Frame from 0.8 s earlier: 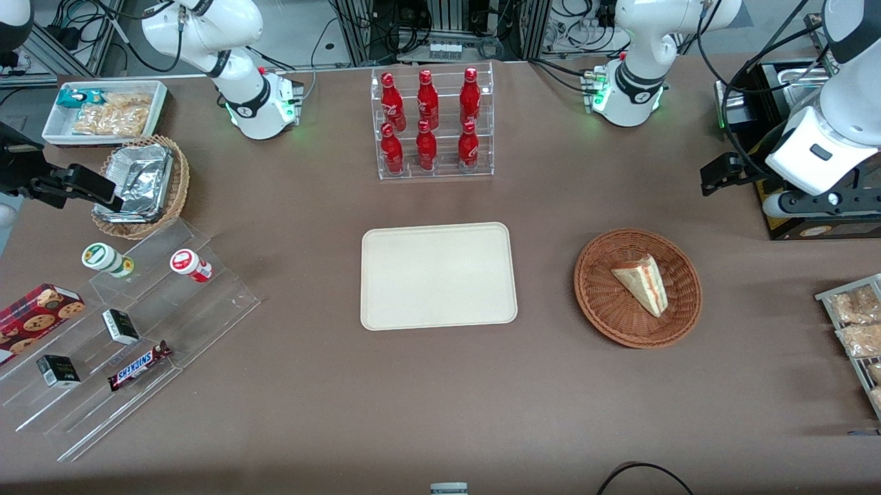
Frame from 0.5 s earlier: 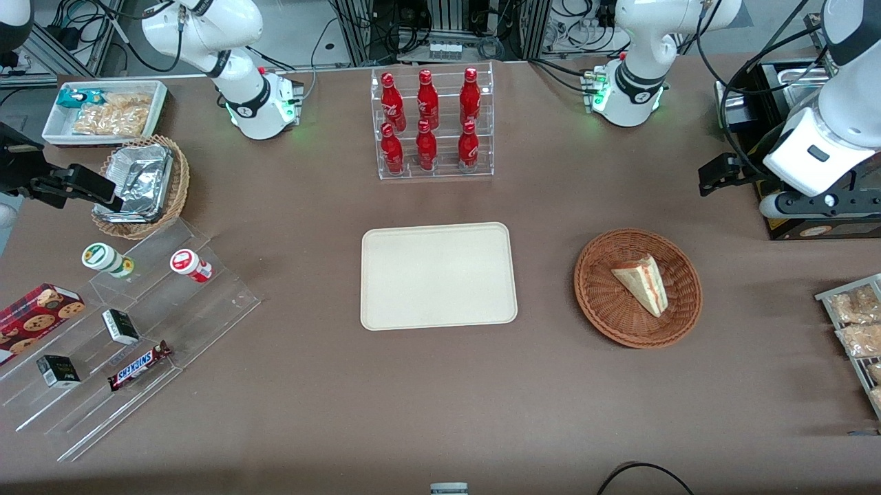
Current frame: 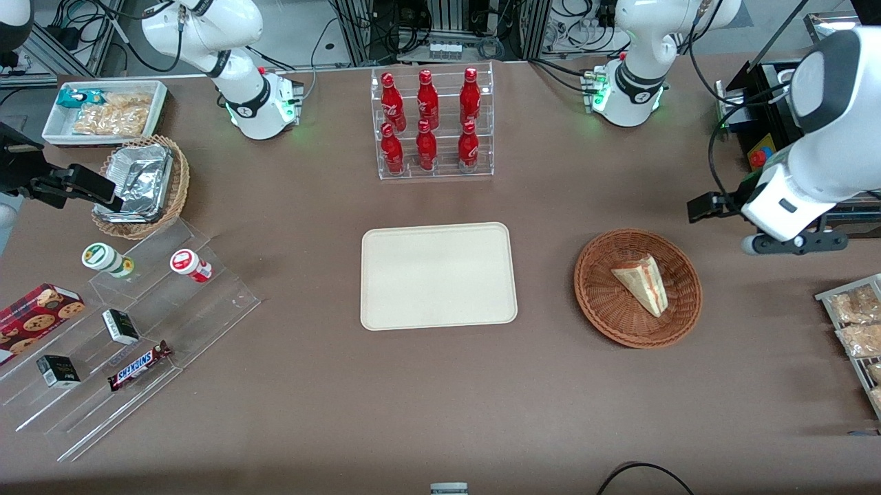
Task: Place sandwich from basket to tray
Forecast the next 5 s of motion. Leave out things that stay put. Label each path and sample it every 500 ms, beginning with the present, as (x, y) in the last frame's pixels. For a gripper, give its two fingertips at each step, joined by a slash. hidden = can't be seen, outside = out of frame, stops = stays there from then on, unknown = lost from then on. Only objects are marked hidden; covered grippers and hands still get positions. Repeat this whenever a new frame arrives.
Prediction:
triangular sandwich: (641, 283) (641, 283) (641, 283) (641, 283) (641, 283) (641, 283) (641, 283) (648, 277) (618, 272) (552, 271) (493, 272)
gripper: (693, 217)/(743, 215) (664, 246)/(707, 243) (651, 252)/(691, 247) (649, 266)/(679, 245) (641, 276)/(663, 249) (635, 285)/(656, 258) (633, 282)/(647, 265) (645, 270)/(650, 265) (620, 259)/(626, 256) (548, 254)/(554, 252) (482, 253)/(488, 251)

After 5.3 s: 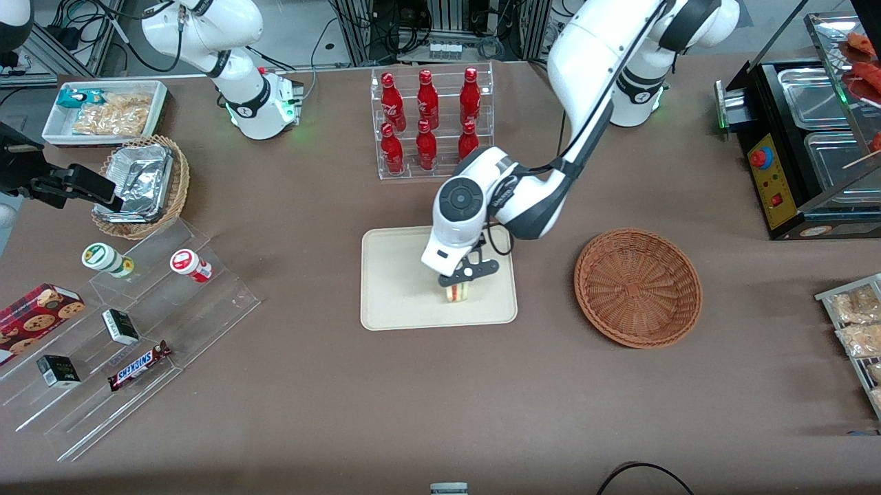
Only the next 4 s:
gripper: (452, 258)/(457, 256) (441, 262)/(446, 260) (433, 266)/(452, 260) (426, 253)/(463, 242) (495, 251)/(536, 235) (586, 261)/(632, 249) (670, 248)/(721, 243) (714, 230)/(767, 230) (717, 227)/(771, 227)

